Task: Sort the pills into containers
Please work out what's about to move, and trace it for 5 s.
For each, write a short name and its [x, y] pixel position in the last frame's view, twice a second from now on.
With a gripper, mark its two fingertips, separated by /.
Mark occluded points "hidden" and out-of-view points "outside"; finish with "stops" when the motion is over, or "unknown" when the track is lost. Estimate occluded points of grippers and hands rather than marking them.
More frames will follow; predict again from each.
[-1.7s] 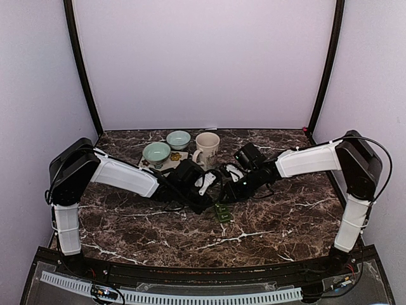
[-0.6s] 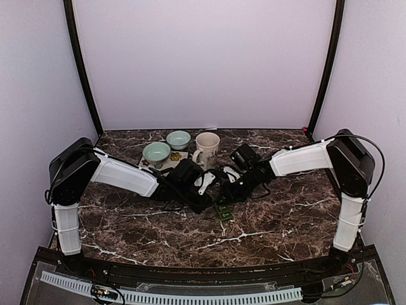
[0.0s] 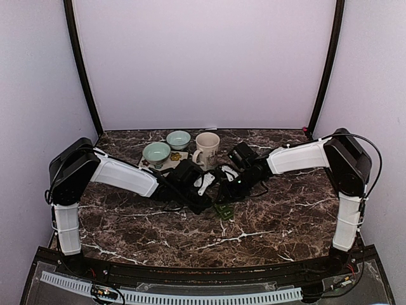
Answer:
green pill organizer: [223, 210] [223, 210] [223, 209] [223, 209] [223, 209] [223, 209] [222, 210] [222, 213] [223, 217] [226, 218] [229, 219]
robot's right gripper: [217, 203]/[223, 202] [217, 203]/[223, 202] [216, 203]/[222, 202] [216, 204]/[222, 203] [217, 204]/[222, 203] [217, 205]/[222, 204] [215, 206]/[221, 204] [216, 209]/[224, 207] [217, 211]/[225, 209] [217, 212]/[222, 212] [220, 213]/[224, 213]

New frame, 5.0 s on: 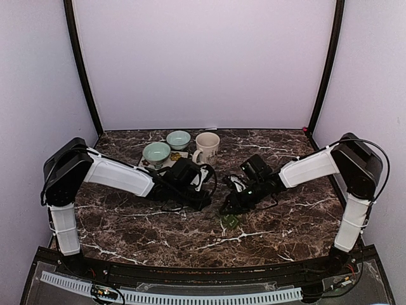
green pill organizer: [229, 219] [231, 210] [233, 201] [232, 194] [231, 186] [230, 185] [230, 184] [229, 183] [229, 181] [227, 180] [226, 180]
robot's left gripper: [208, 202]/[210, 202] [207, 194]/[214, 196] [212, 190]/[219, 192] [212, 185]/[218, 186] [216, 182]/[220, 182] [219, 180]/[222, 178] [219, 177]/[220, 176] [219, 176]/[220, 175] [219, 173]/[220, 172] stops
robot's right gripper: [222, 213]/[226, 213] [230, 212]/[234, 214] [227, 194]/[230, 198] [224, 184]/[225, 188] [224, 179]/[225, 184] [223, 177]/[224, 182] [223, 177]/[224, 182] [222, 176]/[222, 182] [221, 174]/[222, 180] [220, 172]/[221, 177] [220, 171]/[221, 176]

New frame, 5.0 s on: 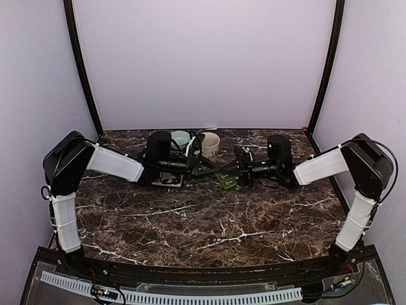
green pill organizer: [226, 180] [226, 175] [226, 171] stops
robot's left gripper: [218, 173]/[219, 170] [217, 173]/[219, 170] [218, 187]/[221, 183] [219, 185]/[220, 181] [220, 181]/[221, 176] [221, 180]/[223, 174] [221, 180]/[224, 175] [222, 180]/[224, 175] [224, 179]/[227, 174] [225, 182]/[228, 177] [224, 182]/[228, 179]
robot's right gripper: [220, 171]/[221, 176] [220, 170]/[221, 175] [222, 161]/[222, 166] [222, 160]/[223, 164] [221, 163]/[223, 167] [219, 161]/[221, 164] [219, 161]/[223, 163] [219, 161]/[223, 163] [217, 157]/[222, 159] [218, 162]/[223, 163] [219, 162]/[224, 163]

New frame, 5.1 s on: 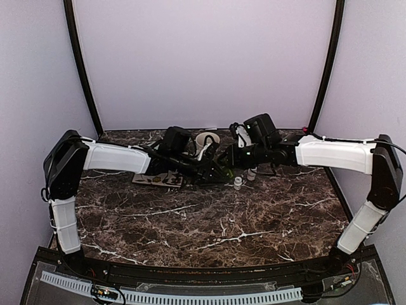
green pill organizer: [225, 170] [228, 177] [230, 183] [232, 174] [234, 166] [232, 164] [232, 161] [231, 159] [230, 158] stops
robot's left gripper: [224, 182]/[227, 179] [224, 181]/[226, 179] [224, 161]/[229, 159] [217, 162]/[223, 159] [220, 165]/[224, 162] [224, 165]/[229, 162] [226, 165]/[231, 161] [225, 169]/[230, 165] [228, 164]/[233, 160] [227, 166]/[232, 162] [226, 165]/[230, 162]
robot's right gripper: [219, 162]/[224, 163] [221, 163]/[227, 163] [223, 175]/[228, 175] [232, 160]/[236, 163] [230, 156]/[233, 159] [227, 151]/[231, 155] [227, 150]/[231, 153] [227, 147]/[230, 151] [225, 145]/[228, 149] stops

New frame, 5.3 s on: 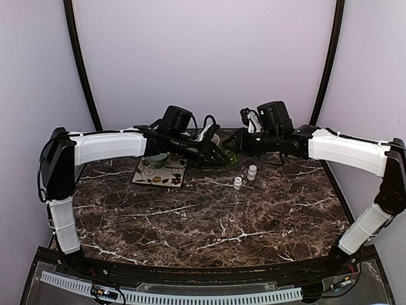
green pill organizer: [228, 156] [229, 158] [231, 159] [225, 175] [218, 191] [212, 207] [212, 212] [214, 210] stops
robot's left gripper: [227, 166]/[230, 163] [228, 168]/[229, 167] [227, 169]/[232, 163] [216, 171]/[220, 166] [207, 185]/[210, 180] [194, 197]/[199, 194] [193, 199]/[198, 196] [192, 200]/[197, 197] [194, 193]/[201, 190] [201, 197]/[208, 194] [201, 202]/[208, 200]
robot's right gripper: [224, 145]/[228, 147] [225, 148]/[230, 149] [227, 149]/[232, 152] [225, 155]/[227, 159] [215, 173]/[217, 177] [206, 200]/[209, 203] [205, 202]/[211, 206] [211, 198]/[220, 199] [219, 198]/[230, 196] [215, 209]/[227, 202] [212, 212]/[227, 203]

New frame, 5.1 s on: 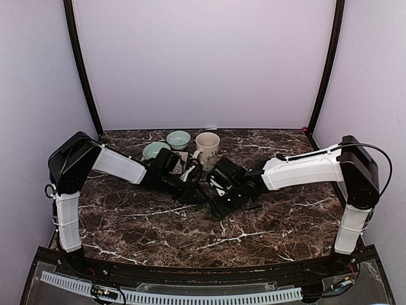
green pill organizer: [215, 210] [215, 209] [214, 208] [212, 206] [210, 204] [209, 202] [208, 201] stops
robot's right gripper: [213, 213]/[228, 204] [212, 216]/[227, 207] [215, 219]/[224, 214] [214, 215]/[222, 209] [212, 213]/[221, 207] [210, 210]/[218, 204] stops

